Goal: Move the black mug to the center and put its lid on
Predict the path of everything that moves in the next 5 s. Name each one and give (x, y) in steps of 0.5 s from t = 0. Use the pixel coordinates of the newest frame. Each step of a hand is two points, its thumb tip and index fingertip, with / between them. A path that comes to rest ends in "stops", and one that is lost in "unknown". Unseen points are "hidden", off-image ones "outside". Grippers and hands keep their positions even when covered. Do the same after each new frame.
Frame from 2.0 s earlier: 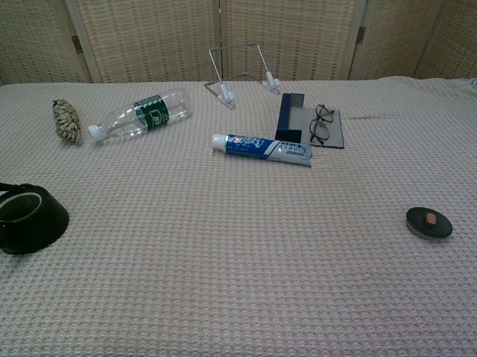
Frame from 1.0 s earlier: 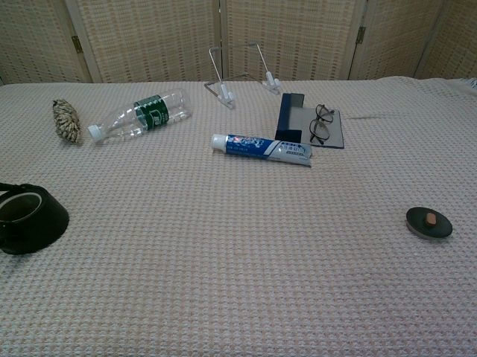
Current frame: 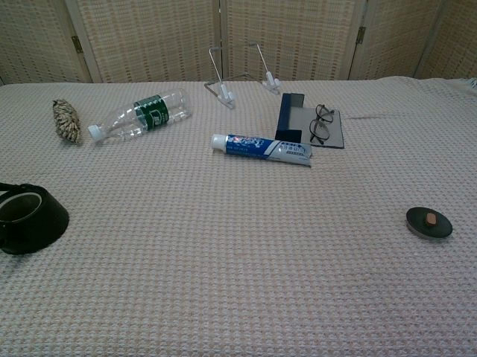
black teapot-style mug: (28, 218) (40, 211) (50, 208) (58, 216) (102, 199) (184, 182) (227, 179) (245, 186) (244, 189) stops
left robot hand: outside (0, 190)/(19, 170) (15, 183)/(15, 176) (31, 173)/(43, 161) (76, 154)/(83, 144) (169, 138)/(176, 132) (223, 135)/(230, 130) (244, 148)/(256, 134) (240, 173)/(274, 115) (215, 182)/(263, 109) (157, 172)/(202, 95)

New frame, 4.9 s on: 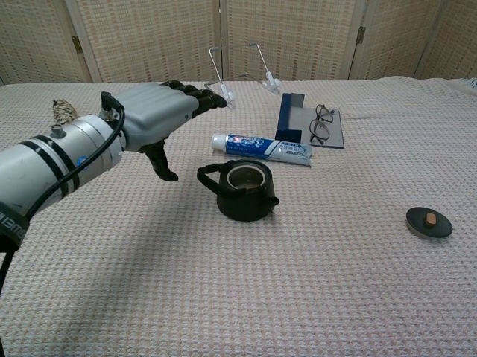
black lid with brown knob: (429, 223) (429, 223) (429, 223) (429, 223) (429, 223) (429, 223) (428, 218) (364, 170) (294, 164) (256, 162) (249, 169)
left robot hand: (177, 178)/(226, 104) (80, 146)/(107, 60) outside outside outside outside outside outside outside outside outside
right robot hand: outside outside (476, 182)/(455, 129) (459, 223)/(411, 175) (448, 238)/(401, 201) (443, 240)/(401, 208) (440, 235)/(402, 205) (377, 186)/(338, 159) (306, 178)/(271, 155) (269, 175)/(234, 155) (265, 181)/(226, 158)

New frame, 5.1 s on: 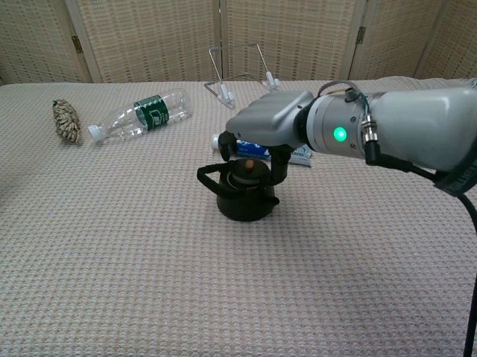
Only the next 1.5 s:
right robot hand: (266, 182)/(225, 158) (268, 169)/(221, 135) (408, 117)/(360, 65) outside

